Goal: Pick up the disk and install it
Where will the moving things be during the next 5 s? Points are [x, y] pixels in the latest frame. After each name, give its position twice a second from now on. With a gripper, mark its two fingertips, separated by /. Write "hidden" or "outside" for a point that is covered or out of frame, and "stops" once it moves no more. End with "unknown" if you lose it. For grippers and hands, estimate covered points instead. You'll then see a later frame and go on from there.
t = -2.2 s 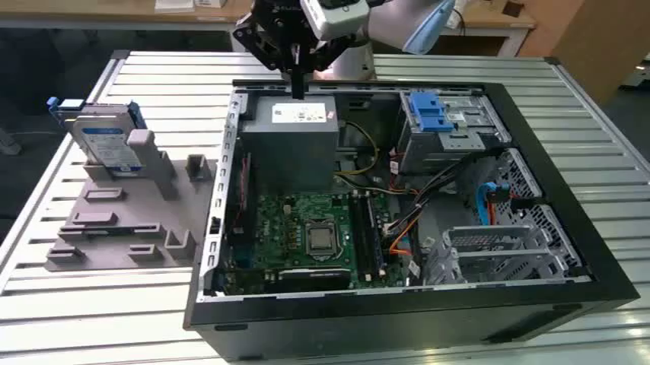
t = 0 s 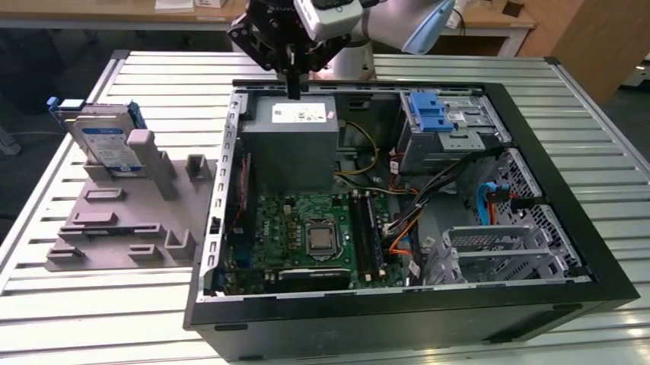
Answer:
gripper: [290, 97]/[289, 97] [288, 98]/[288, 98] [287, 99]/[287, 99] [283, 100]/[282, 100] [282, 101]/[282, 101] [282, 101]/[281, 101] [280, 102]/[280, 102] [278, 103]/[278, 103] stops

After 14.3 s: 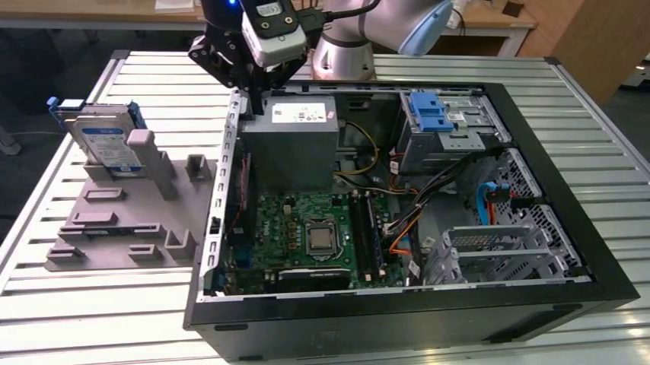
gripper: [254, 113]/[254, 113] [253, 113]/[253, 113] [252, 113]/[252, 113] [252, 113]/[251, 113] [248, 114]/[248, 114] [247, 114]/[247, 114] [246, 114]/[246, 114] [244, 114]/[244, 114] [242, 115]/[242, 115] stops

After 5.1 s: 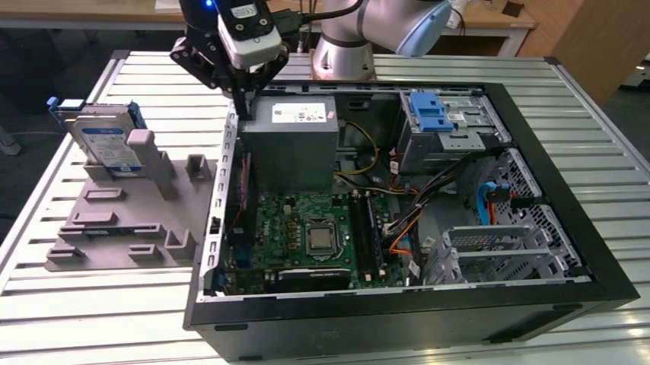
gripper: [239, 114]/[238, 114] [236, 113]/[235, 113] [235, 113]/[234, 113] [234, 113]/[233, 113] [232, 113]/[231, 113] [230, 113]/[230, 113] [228, 113]/[227, 113] [227, 113]/[227, 113] [226, 113]/[225, 113] stops

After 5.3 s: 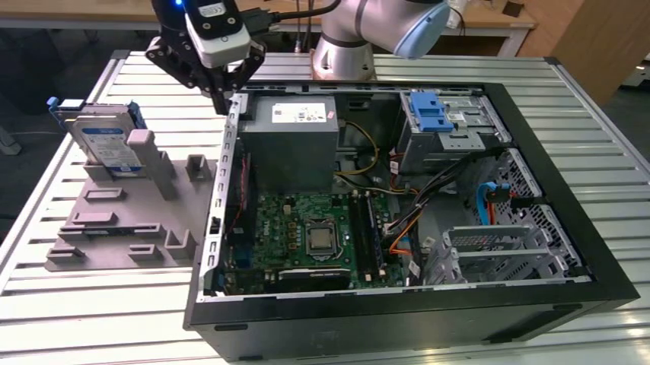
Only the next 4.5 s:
gripper: [219, 113]/[219, 113] [216, 113]/[215, 113] [212, 113]/[212, 113] [209, 111]/[209, 111] [206, 110]/[205, 110] stops

